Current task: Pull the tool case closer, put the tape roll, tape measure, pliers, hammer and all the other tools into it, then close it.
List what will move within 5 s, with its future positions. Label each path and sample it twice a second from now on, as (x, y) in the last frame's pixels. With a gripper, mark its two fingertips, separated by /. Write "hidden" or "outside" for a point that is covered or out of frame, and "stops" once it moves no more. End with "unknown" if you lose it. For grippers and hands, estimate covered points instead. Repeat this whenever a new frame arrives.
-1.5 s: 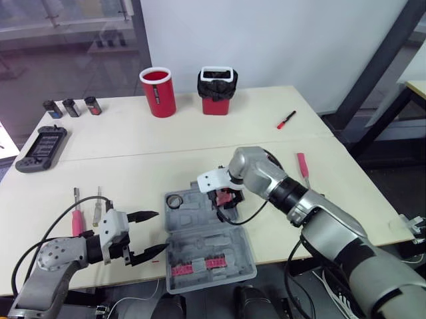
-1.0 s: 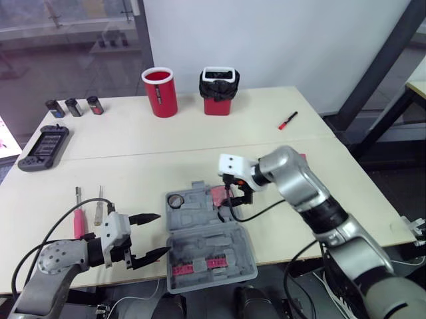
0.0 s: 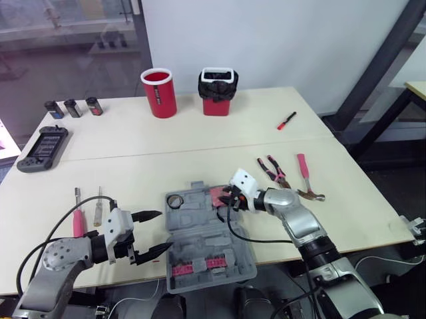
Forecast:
pink and black pliers: (274, 173) (277, 175) (280, 178) (275, 177) (271, 175) (270, 175) (270, 175) (270, 175) (257, 178) (234, 184) (212, 189)
left gripper: (162, 213)/(173, 243) (148, 209)/(160, 236) (133, 205)/(148, 229) (60, 224)/(83, 241) (21, 235)/(48, 249) (105, 228)/(123, 251) (157, 224)/(171, 253) (166, 222)/(181, 253) (161, 224)/(176, 254) (150, 226)/(164, 255) (139, 229)/(152, 256)
right gripper: (222, 189)/(218, 198) (244, 172)/(239, 180) (267, 154)/(259, 162) (333, 189)/(315, 201) (373, 212)/(349, 226) (318, 196)/(301, 209) (281, 180)/(271, 193) (275, 176)/(268, 187) (263, 180)/(259, 188) (246, 185)/(243, 192) (228, 189)/(228, 195)

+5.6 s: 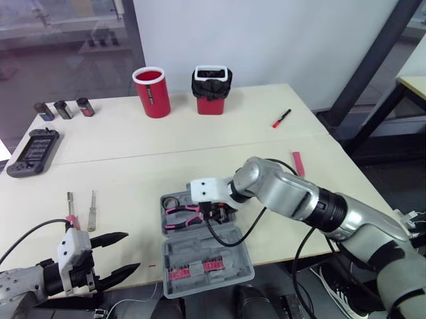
pink and black pliers: (193, 217) (190, 218) (190, 219) (187, 220) (188, 221) (188, 221) (187, 222) stops
grey tool case: (204, 240) (204, 240) (202, 239) (199, 240) (199, 241) (199, 241) (198, 241) (199, 243) stops
left gripper: (128, 234)/(140, 263) (131, 228)/(143, 257) (133, 226)/(146, 256) (133, 225)/(146, 254) (135, 222)/(147, 251) stops
right gripper: (212, 210)/(213, 217) (209, 211)/(210, 218) (208, 211)/(210, 219) (204, 212)/(205, 221) (200, 209)/(201, 220) (195, 207)/(196, 217) (190, 213)/(190, 220) (185, 218)/(185, 223) (185, 221)/(185, 225) (192, 221)/(192, 225) (189, 220)/(189, 224)

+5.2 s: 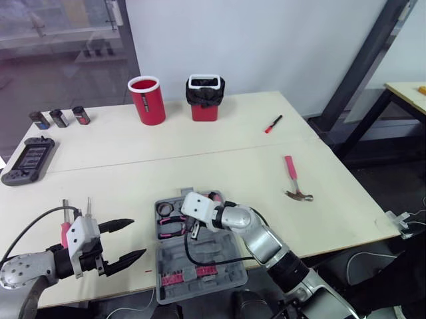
pink tape measure: (210, 202) (210, 202) (210, 202) (210, 202) (213, 202) (215, 201) (214, 200) (213, 195) (216, 183) (213, 178) (210, 180)
pink and black pliers: (186, 225) (186, 225) (187, 226) (187, 226) (188, 224) (190, 223) (189, 222) (189, 216) (191, 198) (190, 193) (186, 196)
grey tool case: (198, 245) (198, 245) (198, 246) (198, 246) (200, 244) (201, 244) (201, 242) (200, 235) (196, 214) (195, 208) (194, 212)
left gripper: (134, 221)/(147, 249) (134, 222)/(147, 250) (134, 223)/(146, 251) (134, 225)/(147, 253) (138, 239)/(143, 252) (149, 249)/(149, 252) (160, 244)/(159, 247) (165, 232)/(165, 234) (166, 208)/(166, 210) (166, 203)/(165, 205) (161, 208)/(160, 210)
right gripper: (188, 220)/(188, 223) (186, 225)/(186, 228) (183, 220)/(183, 223) (183, 215)/(183, 218) (217, 216)/(217, 218) (246, 223)/(246, 225) (240, 224)/(240, 226) (226, 217)/(226, 220) (222, 203)/(222, 206) (220, 195)/(220, 197) (217, 199)/(217, 201)

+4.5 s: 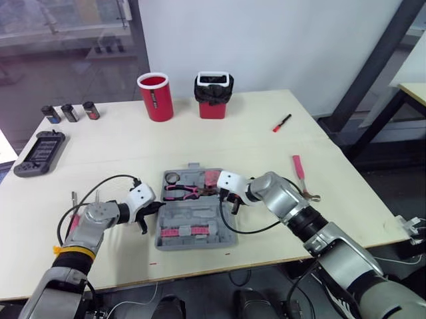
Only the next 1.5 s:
pink and black pliers: (190, 193) (186, 196) (184, 198) (183, 200)
grey tool case: (195, 208) (194, 212) (192, 214) (191, 216)
left gripper: (166, 203)/(165, 205) (161, 208)/(160, 210) (157, 213)/(156, 215) (154, 216)/(154, 219)
right gripper: (220, 195)/(220, 197) (217, 199)/(217, 201) (215, 201)/(215, 203) (213, 201)/(213, 204)

